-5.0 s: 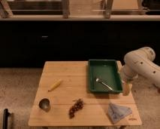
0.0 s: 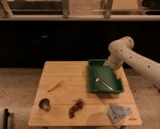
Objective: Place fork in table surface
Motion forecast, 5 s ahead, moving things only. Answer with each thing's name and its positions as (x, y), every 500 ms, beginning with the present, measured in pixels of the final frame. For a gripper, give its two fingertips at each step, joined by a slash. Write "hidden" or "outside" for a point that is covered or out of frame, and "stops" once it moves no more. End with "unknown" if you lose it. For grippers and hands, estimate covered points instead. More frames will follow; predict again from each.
robot's right gripper: (116, 79)/(104, 66) (117, 77)/(104, 66) (117, 75)/(104, 65) (117, 76)/(103, 66) (116, 75)/(102, 66) (117, 75)/(102, 67) (116, 75)/(101, 68) (116, 75)/(100, 69) (113, 76)/(98, 69) (109, 79)/(96, 69) (105, 84)/(96, 71)

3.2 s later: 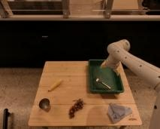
robot's right gripper: (116, 75)/(101, 69) (115, 75)/(100, 69) (111, 77)/(97, 69) (107, 81)/(96, 69) (104, 85)/(97, 72) (102, 86)/(99, 72) (100, 87)/(99, 73) (100, 88)/(100, 75) (100, 89)/(100, 76) (101, 90)/(100, 77) (101, 90)/(101, 79)

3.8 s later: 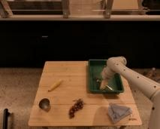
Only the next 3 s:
robot's right gripper: (100, 89)/(100, 75) (100, 90)/(100, 77) (101, 91)/(101, 78) (101, 88)/(101, 81) (101, 84)/(101, 84) (101, 84)/(101, 83) (102, 83)/(102, 82)

